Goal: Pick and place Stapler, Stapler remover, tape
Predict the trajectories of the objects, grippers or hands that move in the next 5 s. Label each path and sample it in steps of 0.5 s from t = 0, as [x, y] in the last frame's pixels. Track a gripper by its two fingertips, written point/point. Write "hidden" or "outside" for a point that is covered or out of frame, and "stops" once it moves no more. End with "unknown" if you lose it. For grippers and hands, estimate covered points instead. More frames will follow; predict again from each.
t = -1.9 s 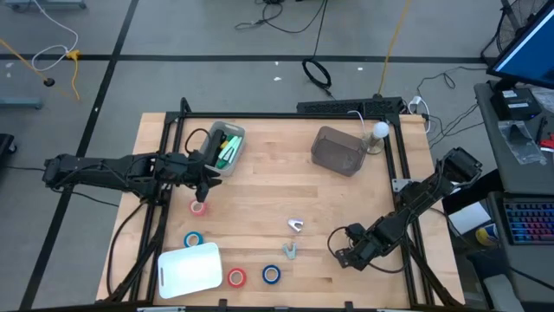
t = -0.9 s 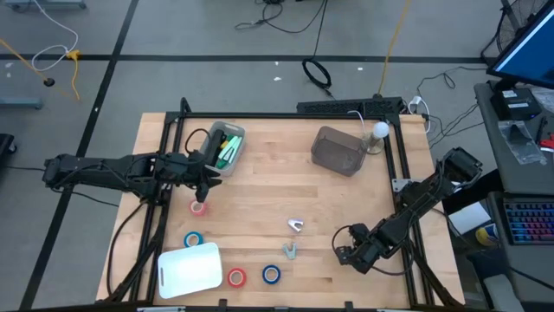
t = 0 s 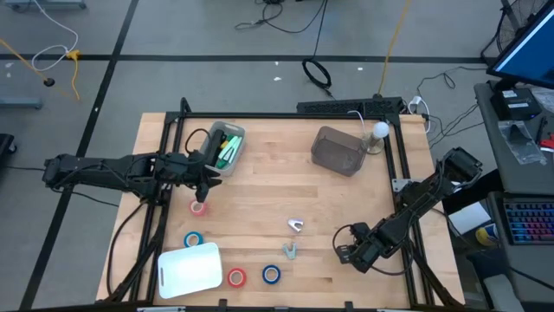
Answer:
small blue stapler: hidden hidden hidden hidden [296, 215] [290, 206] [285, 196] [284, 192] [283, 188] stops
robot's left gripper: [221, 175]/[223, 181] [221, 175]/[223, 181] [227, 171]/[229, 176] [241, 180]/[242, 186] [261, 192]/[259, 200] [271, 195]/[270, 202] [277, 188]/[277, 197] [281, 185]/[280, 195] [281, 183]/[281, 192] [285, 182]/[284, 191] [292, 187]/[290, 196]
robot's right gripper: [353, 256]/[357, 256] [354, 256]/[357, 256] [353, 257]/[356, 257] [334, 254]/[336, 253] [302, 231]/[303, 230] [286, 207]/[287, 206] [283, 203]/[284, 201] [281, 195]/[282, 194] stops

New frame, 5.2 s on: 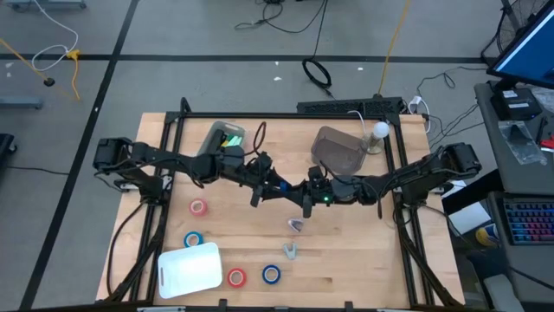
small blue stapler: [283, 186] [282, 188] [280, 189] [276, 188] hidden hidden hidden hidden hidden [218, 163] [218, 163]
robot's left gripper: [290, 189]/[288, 198] [289, 193]/[288, 196] [288, 192]/[287, 194] [279, 180]/[279, 182] [226, 147]/[228, 149] [221, 153]/[223, 155] [220, 155]/[222, 158] [219, 155]/[224, 161] [218, 150]/[224, 158] [205, 162]/[211, 170] [193, 192]/[197, 201]
robot's right gripper: [280, 191]/[281, 189] [280, 192]/[281, 190] [280, 197]/[281, 194] [284, 216]/[284, 210] stops

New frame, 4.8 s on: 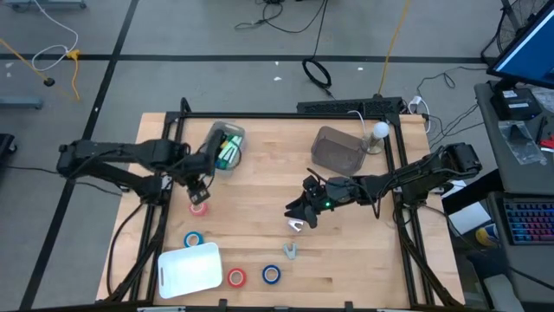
pink tape roll: [198, 207] [198, 207] hidden hidden hidden hidden hidden hidden hidden [265, 190] [270, 186]
robot's left gripper: [195, 180]/[200, 189] [189, 201]/[191, 211] [192, 205]/[195, 215] [195, 207]/[198, 216] [196, 207]/[199, 216] [198, 210]/[201, 217] [199, 215]/[199, 217] [227, 204]/[227, 206] [247, 191]/[246, 193] [269, 197]/[268, 198] [272, 189]/[271, 191]
robot's right gripper: [284, 214]/[286, 208] [284, 214]/[286, 207] [284, 214]/[286, 207] [284, 213]/[286, 207] [284, 213]/[285, 207] [284, 213]/[285, 207] [284, 213]/[285, 207] [282, 211]/[282, 203] [281, 196]/[280, 184] [279, 186]/[280, 173] [278, 183]/[279, 172]

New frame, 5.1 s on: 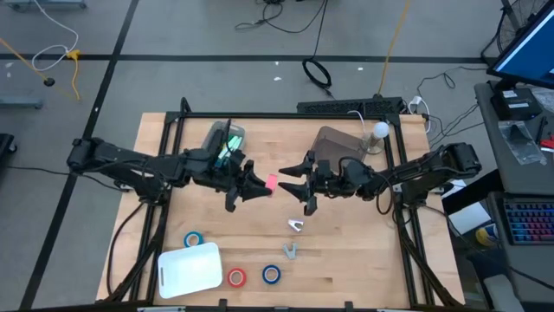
pink tape roll: [271, 185] [276, 186] [276, 185] [276, 185] [280, 172] [314, 148] [336, 146] [347, 158] [347, 161] stops
robot's left gripper: [274, 190]/[273, 191] [279, 190]/[278, 192] [279, 190]/[278, 192] [277, 191]/[275, 197] [254, 177]/[255, 184] [241, 166]/[245, 173] [243, 169]/[246, 175] [234, 170]/[238, 176] stops
robot's right gripper: [278, 183]/[279, 171] [276, 183]/[277, 171] [277, 178]/[277, 176] [277, 177]/[277, 176] [284, 167]/[284, 166] [328, 140]/[329, 139] [346, 145]/[347, 144] [354, 156]/[355, 156] [353, 159]/[355, 158] stops

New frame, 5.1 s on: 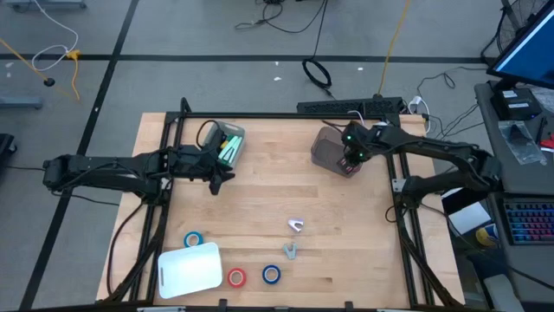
robot's left gripper: [233, 169]/[236, 175] [235, 175]/[238, 181] [237, 191]/[238, 197] [245, 205]/[247, 214] [249, 238]/[253, 248] [234, 266]/[238, 275] [240, 262]/[242, 272] [238, 267]/[239, 277] [239, 264]/[240, 274] stops
robot's right gripper: [348, 160]/[352, 156] [322, 169]/[323, 166] [320, 194]/[319, 190] [330, 198]/[329, 193] [344, 198]/[343, 193] stops

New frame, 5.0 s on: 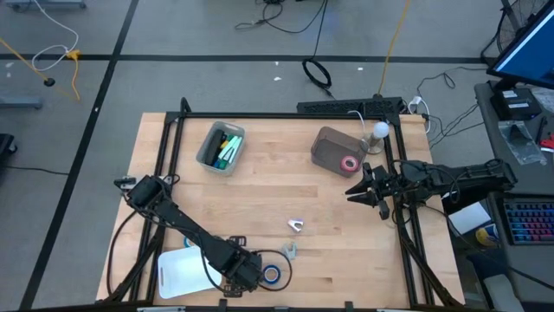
red tape roll: hidden hidden hidden hidden [295, 204] [306, 199] [316, 194] [321, 190] [321, 187] stops
robot's left gripper: [238, 262]/[237, 273] [238, 258]/[237, 268] [242, 256]/[242, 258] [258, 226]/[259, 228] [295, 195]/[296, 197] [305, 190]/[306, 191] [318, 190]/[319, 190] [322, 189]/[322, 189] [322, 187]/[323, 187] [322, 186]/[323, 187] [317, 184]/[320, 187]
robot's right gripper: [347, 199]/[345, 194] [347, 199]/[345, 194] [347, 199]/[345, 194] [347, 199]/[345, 194] [345, 195]/[343, 190] [330, 197]/[328, 188] [324, 185]/[324, 171] [323, 185]/[324, 172] [324, 184]/[324, 173] [324, 179]/[324, 177] [323, 180]/[323, 178]

